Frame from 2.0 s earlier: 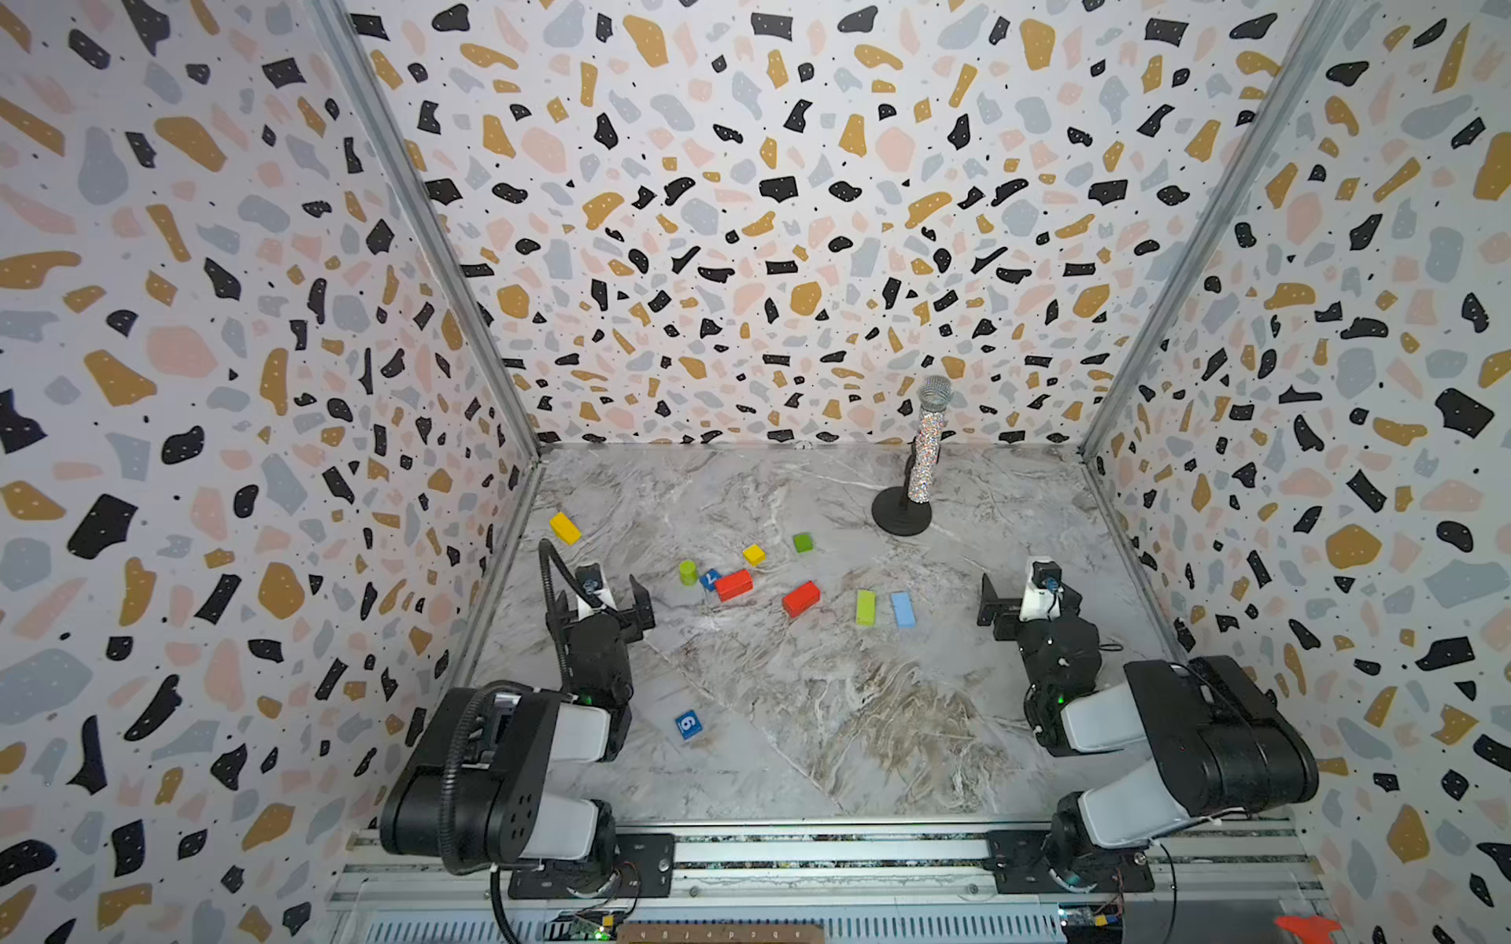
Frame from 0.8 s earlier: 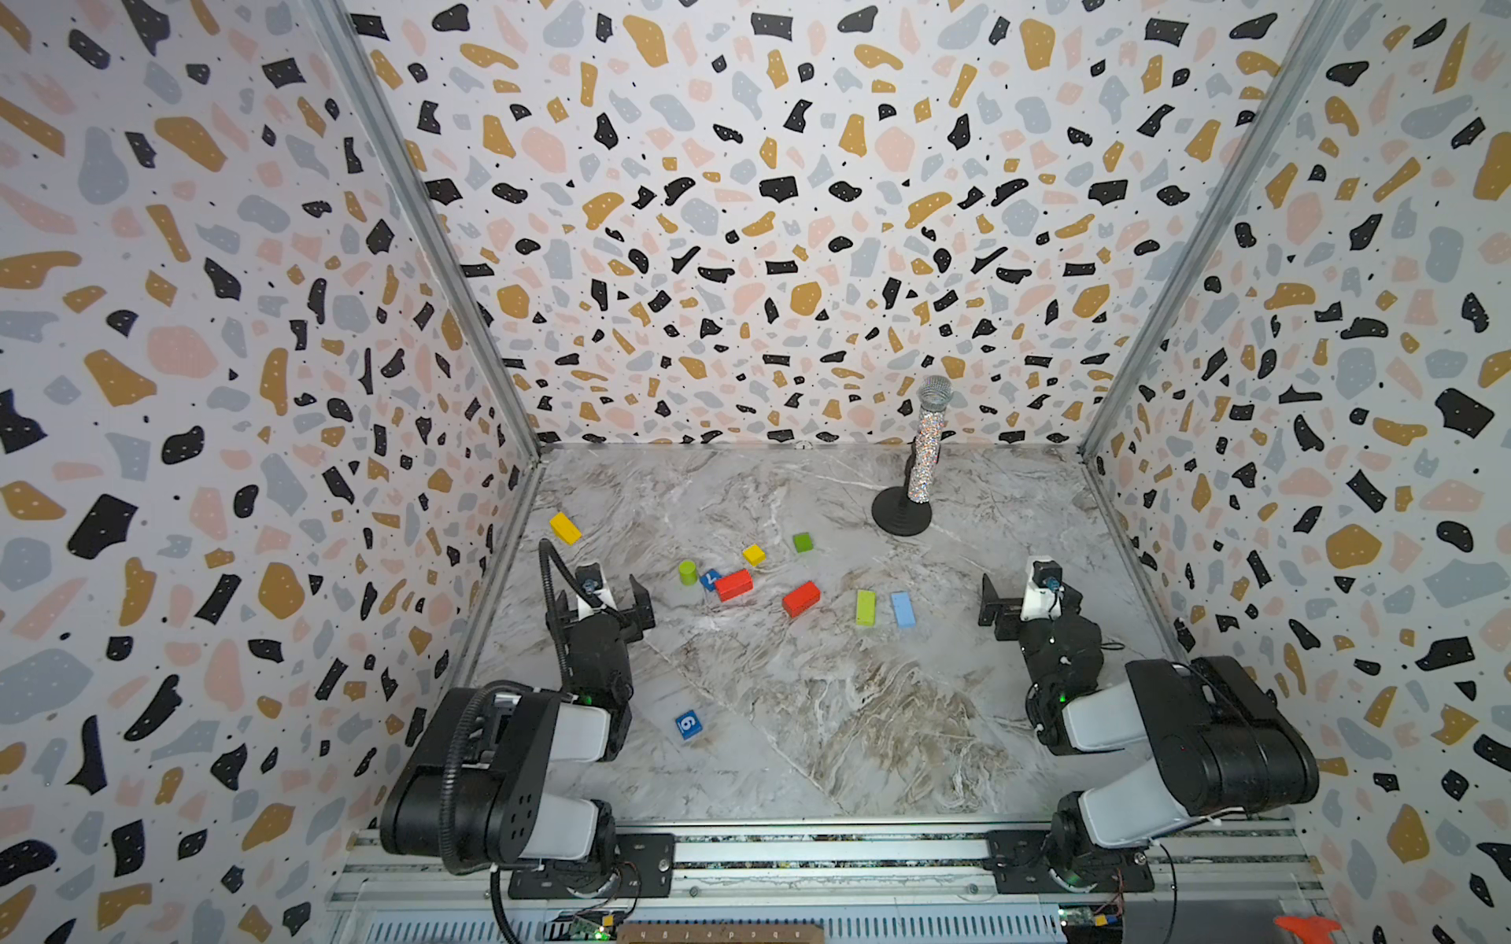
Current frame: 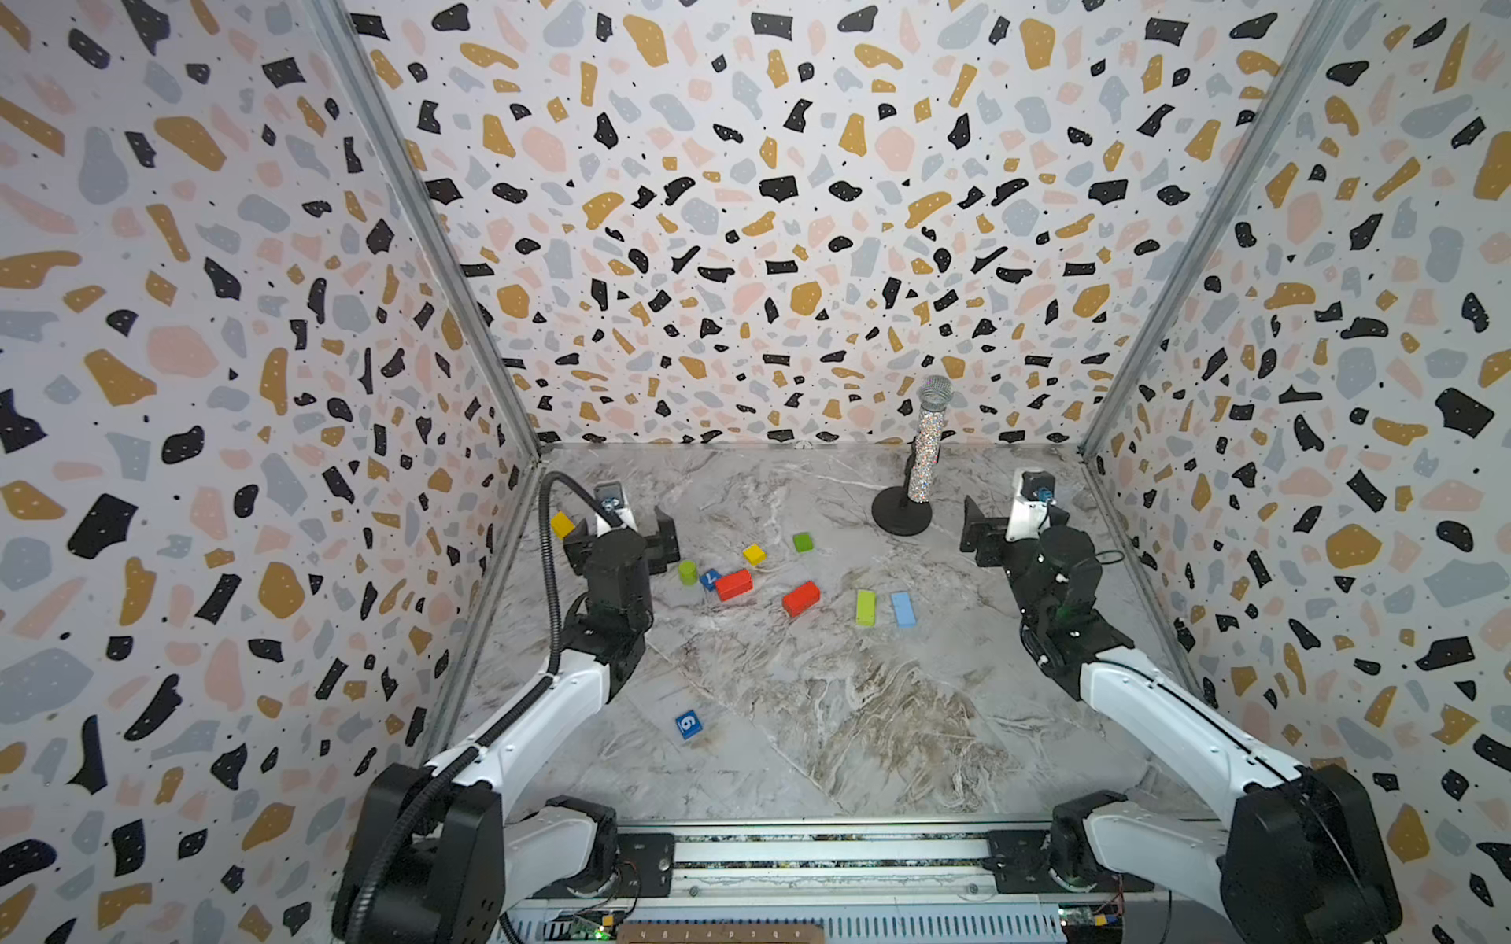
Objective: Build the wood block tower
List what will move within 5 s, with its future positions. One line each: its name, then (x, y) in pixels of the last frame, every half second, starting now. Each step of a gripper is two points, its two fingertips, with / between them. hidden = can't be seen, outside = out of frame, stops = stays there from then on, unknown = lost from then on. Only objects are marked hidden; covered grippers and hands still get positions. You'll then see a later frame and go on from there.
left gripper: (578, 519)/(661, 510) (642, 519)/(720, 519) (626, 548)/(692, 543) (628, 557)/(692, 549) (631, 567)/(692, 556) (633, 576)/(692, 562) stops
right gripper: (968, 498)/(1053, 507) (855, 576)/(904, 559) (848, 581)/(897, 562) (828, 588)/(873, 569) (809, 595)/(849, 576) (791, 602)/(826, 583) (795, 599)/(830, 581) (794, 599)/(828, 581) (795, 600)/(826, 584) (796, 605)/(827, 591) (809, 619)/(841, 607)

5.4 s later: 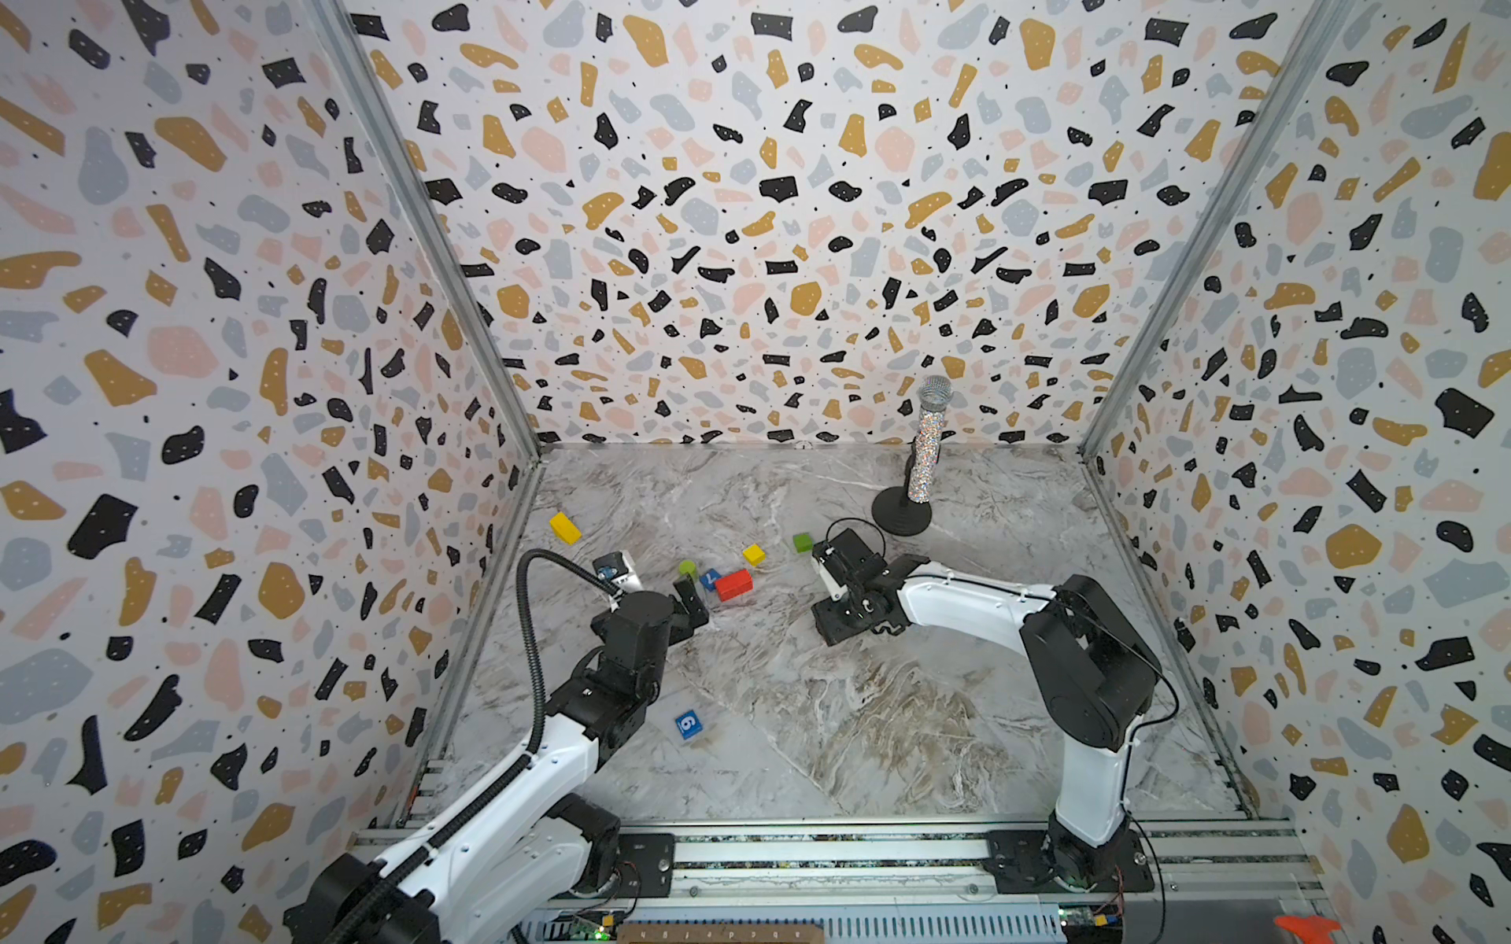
left gripper: (623, 592)/(685, 578) (623, 594)/(685, 582) (621, 599)/(682, 585) (616, 602)/(680, 590) (618, 602)/(681, 591) (628, 597)/(689, 592) (662, 585)/(713, 591) (694, 584)/(738, 586) (717, 592)/(760, 576) stops
right gripper: (819, 630)/(852, 621) (846, 625)/(879, 615) (833, 637)/(869, 630) (838, 642)/(874, 635) (838, 640)/(878, 635) (838, 633)/(888, 628) (853, 611)/(899, 612) (882, 601)/(912, 622) (905, 589)/(922, 628) stops

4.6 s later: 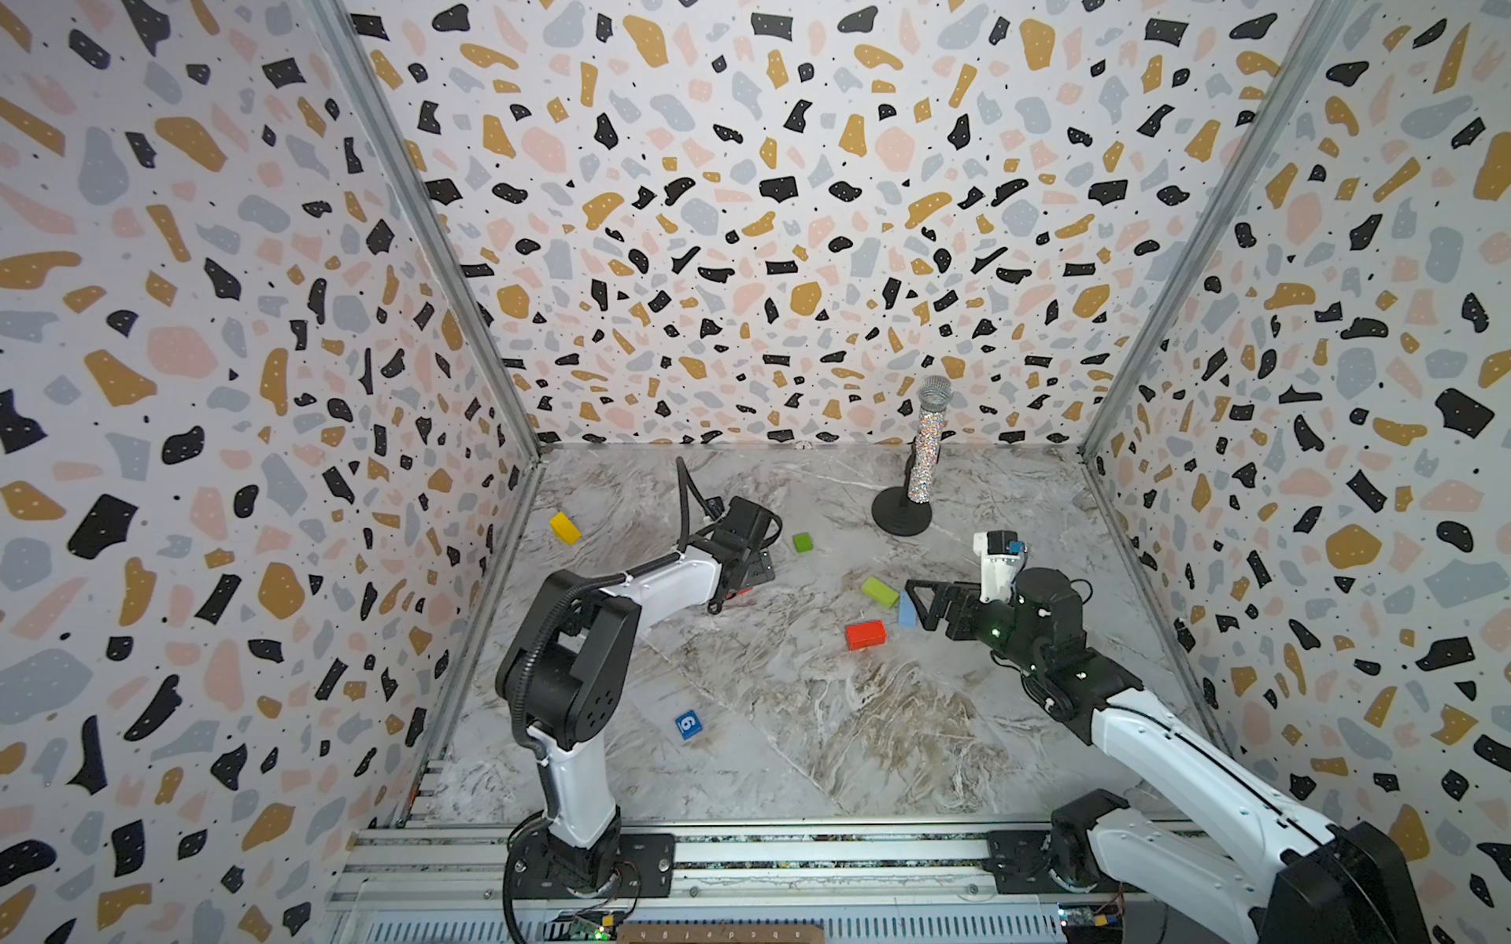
left gripper: (720, 595)/(765, 573) (720, 595)/(763, 573) (721, 594)/(759, 574) (721, 593)/(758, 575) (722, 593)/(756, 576) (723, 592)/(757, 575) (724, 591)/(759, 574) (726, 593)/(761, 577) (734, 613)/(769, 602) (752, 646)/(788, 638) (798, 673)/(833, 665)
right gripper: (907, 585)/(923, 628) (904, 588)/(923, 628) (904, 588)/(923, 628) (903, 589)/(923, 629) (902, 590)/(923, 630) (902, 590)/(923, 630) (902, 590)/(923, 630) (904, 590)/(924, 630) (918, 589)/(934, 627) (932, 585)/(948, 625) (944, 585)/(958, 623)

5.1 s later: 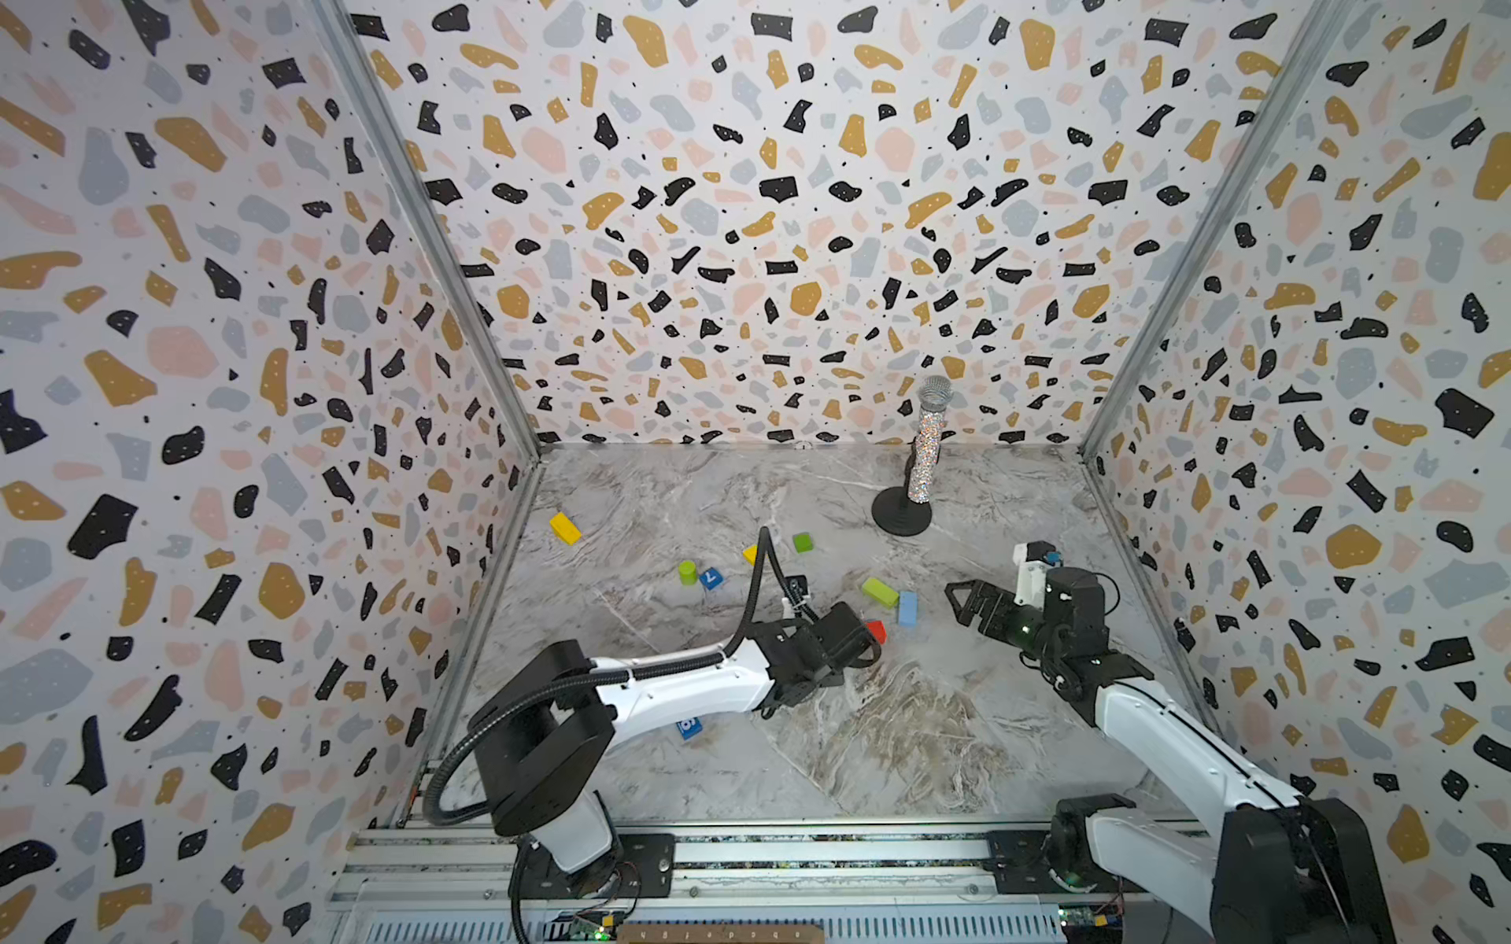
left gripper: (810, 680)/(845, 673) (836, 672)/(872, 665) (853, 670)/(889, 663) (869, 668)/(907, 661) (868, 667)/(907, 660) (865, 665)/(909, 658) (857, 656)/(909, 649) (817, 624)/(871, 619) (731, 611)/(781, 607) (717, 621)/(769, 616) (712, 620)/(764, 615)
right gripper: (947, 585)/(961, 623) (947, 591)/(966, 627) (948, 590)/(967, 625) (949, 588)/(968, 623) (949, 588)/(968, 624) (949, 588)/(968, 625) (948, 591)/(967, 627) (938, 592)/(956, 628) (910, 579)/(929, 604) (896, 577)/(934, 577) (899, 594)/(936, 594)

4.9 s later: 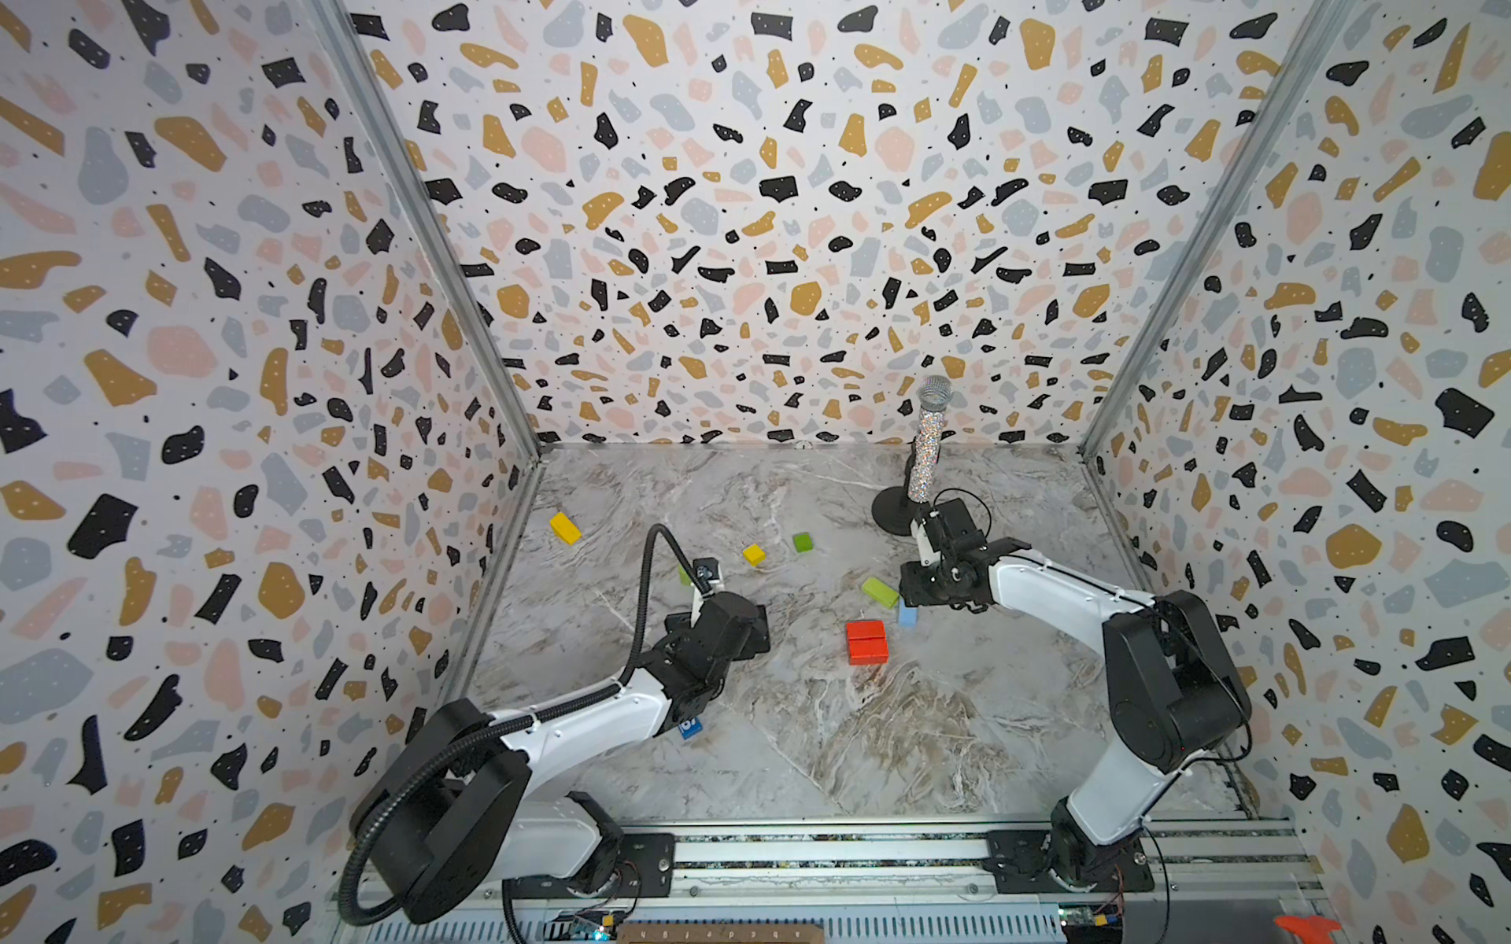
left gripper: (713, 621)/(765, 616) (706, 618)/(760, 614) (704, 616)/(758, 611) (704, 616)/(758, 611) (700, 613)/(755, 608) (699, 611)/(753, 606) (697, 609)/(751, 605) (694, 609)/(749, 604) stops
right gripper: (899, 592)/(937, 592) (897, 602)/(933, 602) (895, 607)/(928, 607) (895, 607)/(923, 607) (892, 609)/(918, 609) (892, 609)/(915, 609) (889, 607)/(912, 607) (885, 609)/(909, 609) (880, 615)/(904, 615) (871, 633)/(895, 631) (869, 642)/(892, 640)

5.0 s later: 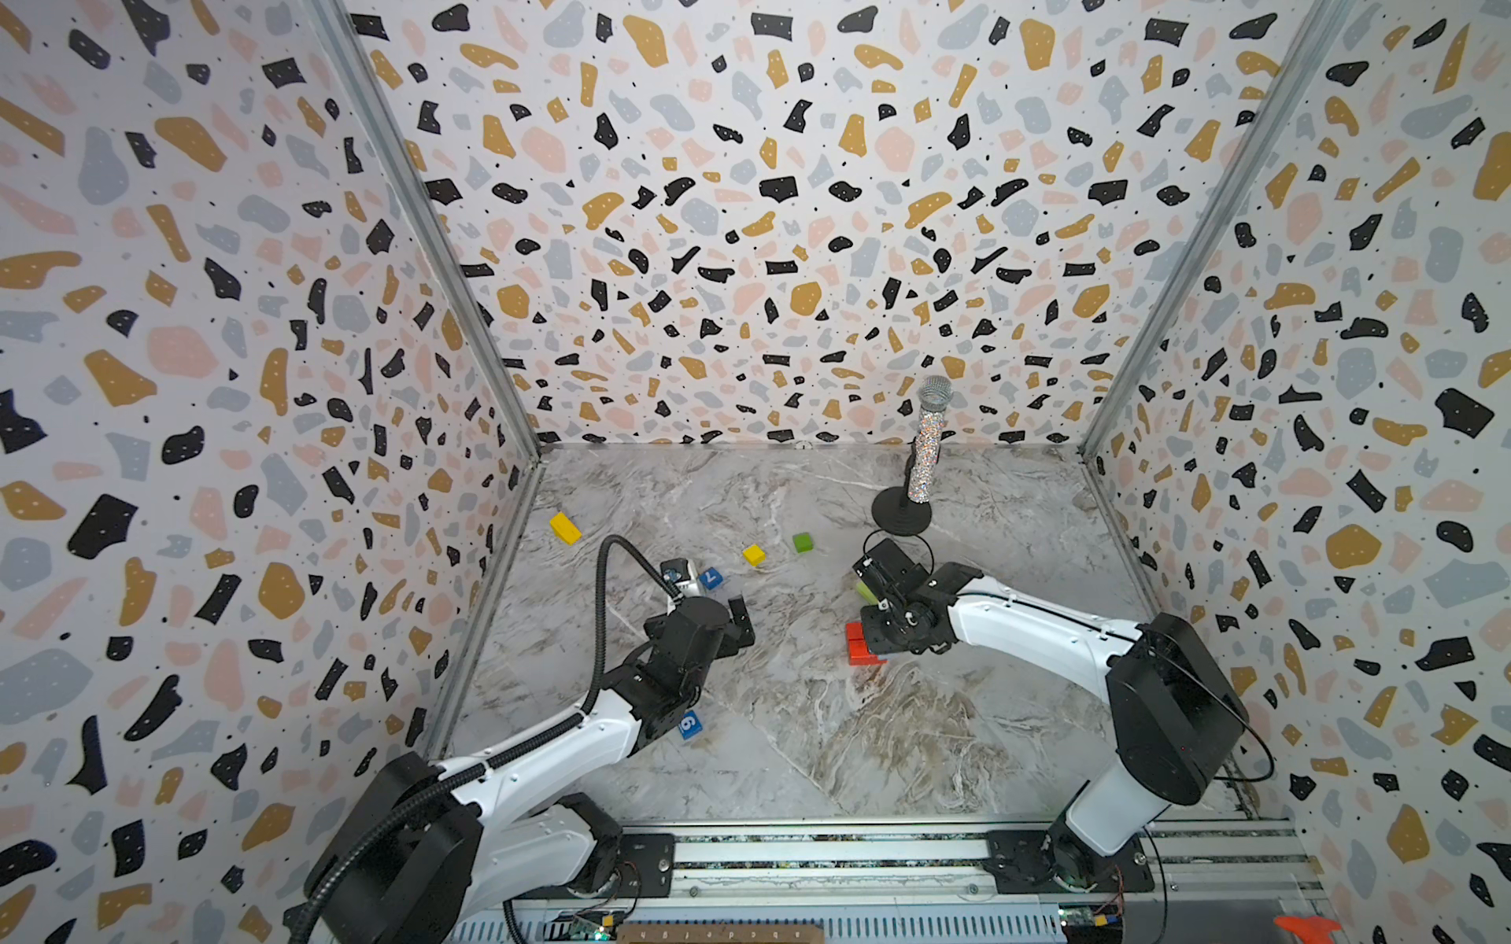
lime green rectangular block: (871, 590) (871, 590) hidden hidden hidden (871, 590) (871, 590) (871, 590) (873, 594) (856, 578) (828, 579)
right gripper: (869, 642)/(892, 640) (866, 641)/(890, 638) (864, 638)/(890, 635) (860, 636)/(893, 633) (856, 632)/(894, 630) (856, 616)/(895, 612) (859, 594)/(897, 585) (858, 589)/(894, 580) (859, 590)/(887, 582) (843, 574)/(869, 568) (815, 575)/(840, 569)

